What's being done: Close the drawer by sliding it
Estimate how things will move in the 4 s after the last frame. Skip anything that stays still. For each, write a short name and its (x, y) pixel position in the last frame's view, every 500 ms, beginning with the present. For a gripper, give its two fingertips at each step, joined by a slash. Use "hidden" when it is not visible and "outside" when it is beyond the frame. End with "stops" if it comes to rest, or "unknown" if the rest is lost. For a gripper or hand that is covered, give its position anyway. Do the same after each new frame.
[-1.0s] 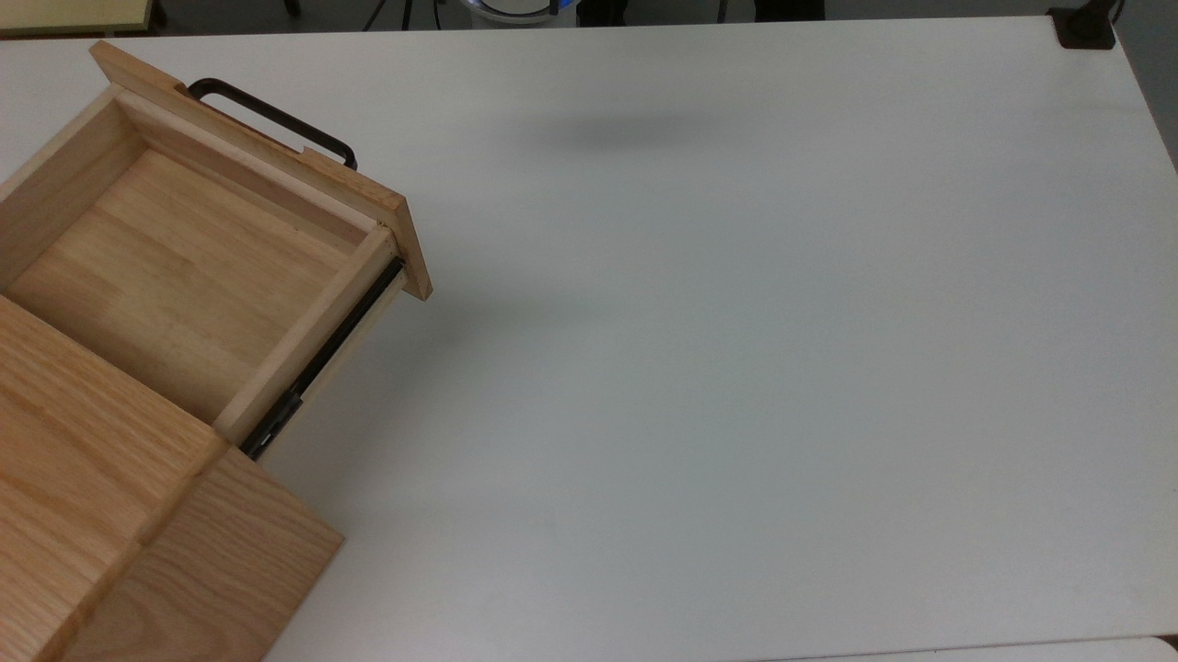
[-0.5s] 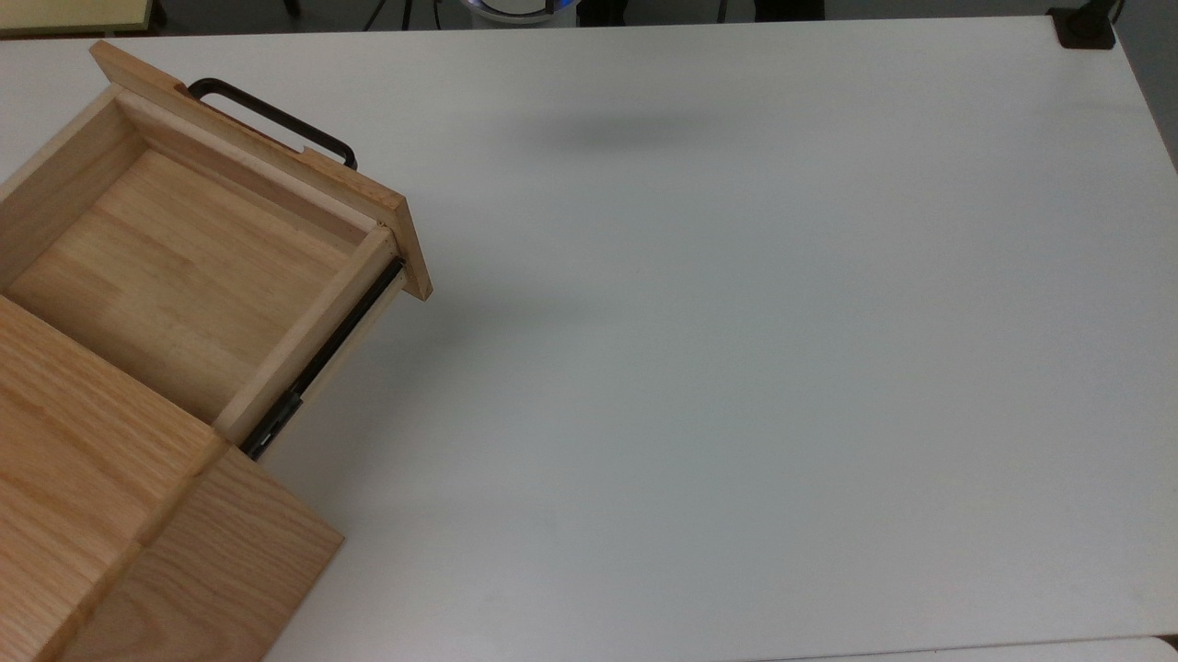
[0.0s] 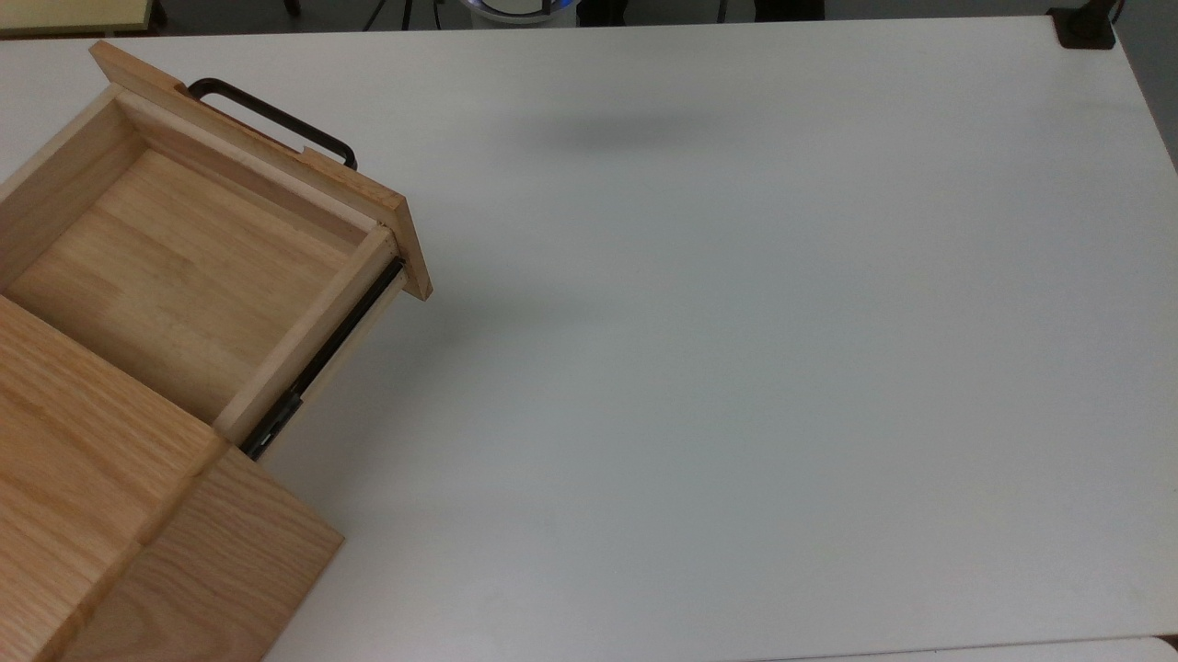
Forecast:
wooden drawer with black handle: (195, 257) (195, 257) (195, 257) (146, 307) (71, 387) (14, 453) (3, 468) stops
gripper: outside/(541, 5) (449, 8)/(466, 12) (346, 114)/(356, 119) (275, 187)/(284, 193) (203, 273)/(211, 279) (149, 338)/(158, 345) (130, 358)/(142, 368) (175, 289)/(195, 303) (329, 117)/(423, 141)

